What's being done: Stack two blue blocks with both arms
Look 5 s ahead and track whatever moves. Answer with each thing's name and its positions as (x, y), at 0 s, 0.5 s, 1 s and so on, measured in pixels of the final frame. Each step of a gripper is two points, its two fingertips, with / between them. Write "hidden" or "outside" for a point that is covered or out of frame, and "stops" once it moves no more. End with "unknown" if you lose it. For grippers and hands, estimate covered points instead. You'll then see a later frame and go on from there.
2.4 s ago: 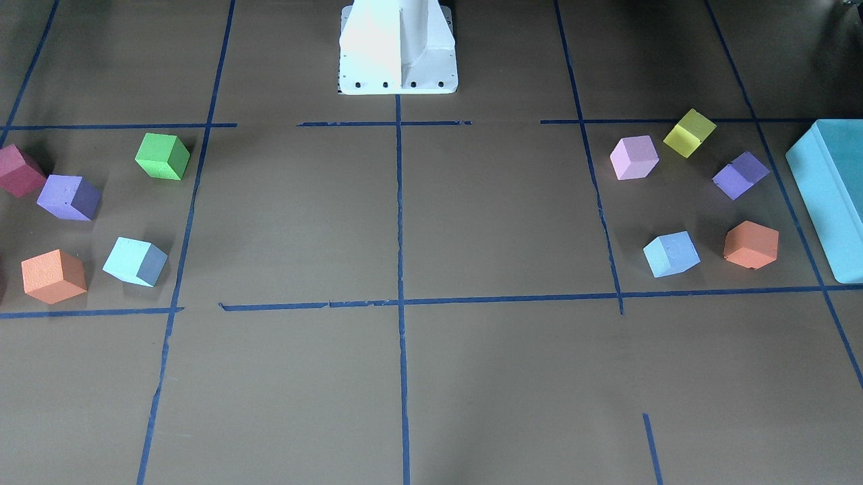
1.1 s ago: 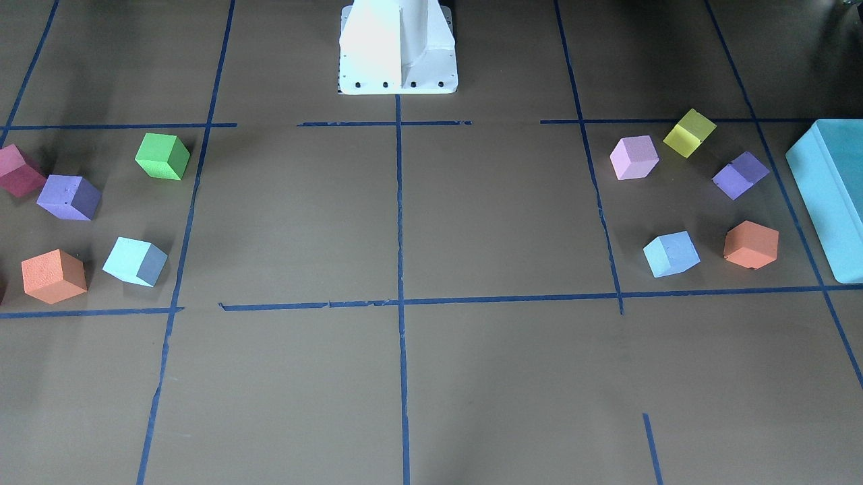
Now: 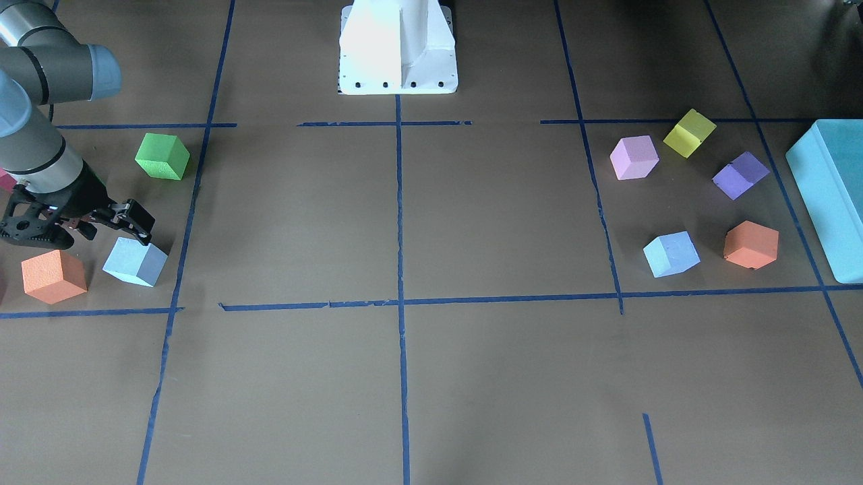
light blue block: (135, 261) (135, 261) (135, 261) (171, 263) (220, 266) (268, 268) (356, 259) (399, 254) stops
robot's right gripper: (147, 241)/(96, 236) (154, 242)/(104, 238) (161, 252)/(112, 247) (161, 261)/(113, 256) (177, 267)/(146, 265) (279, 265)/(248, 266) (386, 256)/(356, 256) (418, 250)/(387, 250) (429, 248)/(379, 248) (331, 253)/(273, 258) (106, 241)/(38, 260)

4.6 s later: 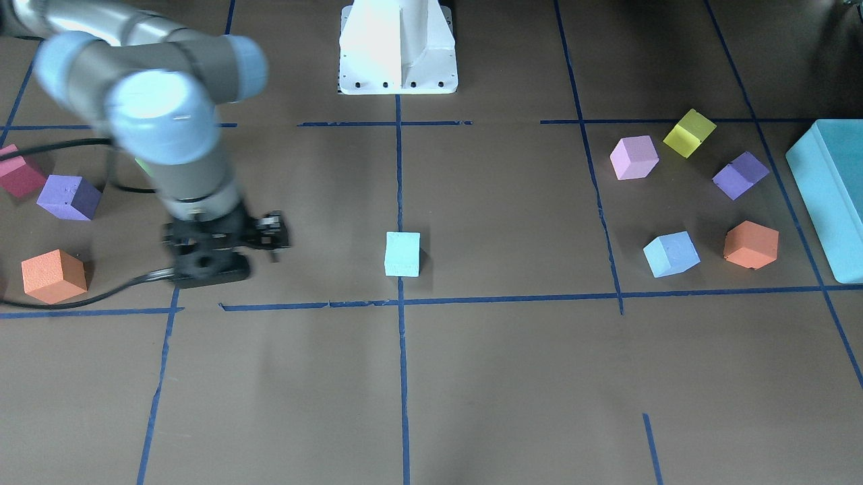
light blue block: (672, 253) (672, 253) (672, 253) (672, 253) (672, 253) (672, 253) (670, 254) (643, 255) (545, 252) (447, 249) (414, 245)
robot's left gripper: outside outside outside/(848, 182) (775, 209)/(727, 202) (712, 225)/(668, 229) (696, 242)/(654, 248) (683, 247)/(644, 252) (663, 254)/(638, 256) (582, 257)/(554, 257) (446, 246)/(416, 244) (416, 239)/(387, 236)
robot's right gripper: (274, 256)/(214, 265) (42, 227)/outside outside outside outside outside outside stops

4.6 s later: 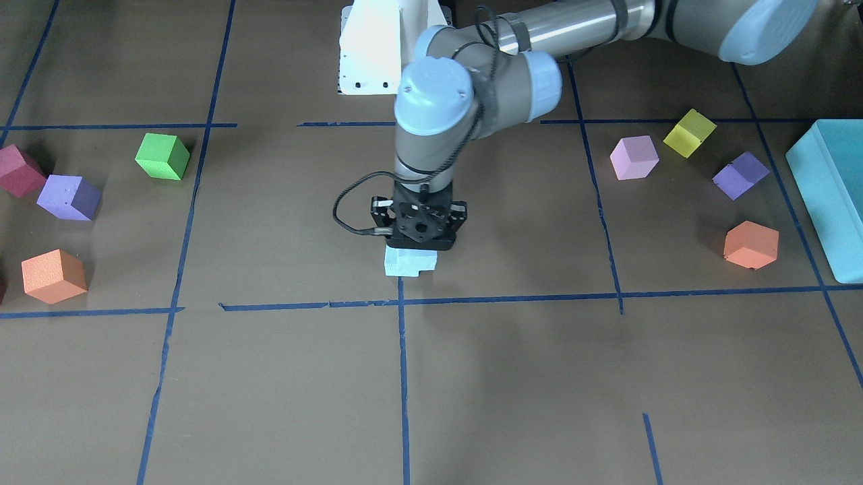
light blue block: (419, 248) (412, 244) (404, 240) stops
robot's left gripper: (430, 244)/(400, 242) (415, 237)/(386, 235) (416, 237)/(385, 234) (424, 234)/(374, 230) (467, 222)/(413, 217) (658, 219)/(601, 205) outside/(814, 172) outside outside stops

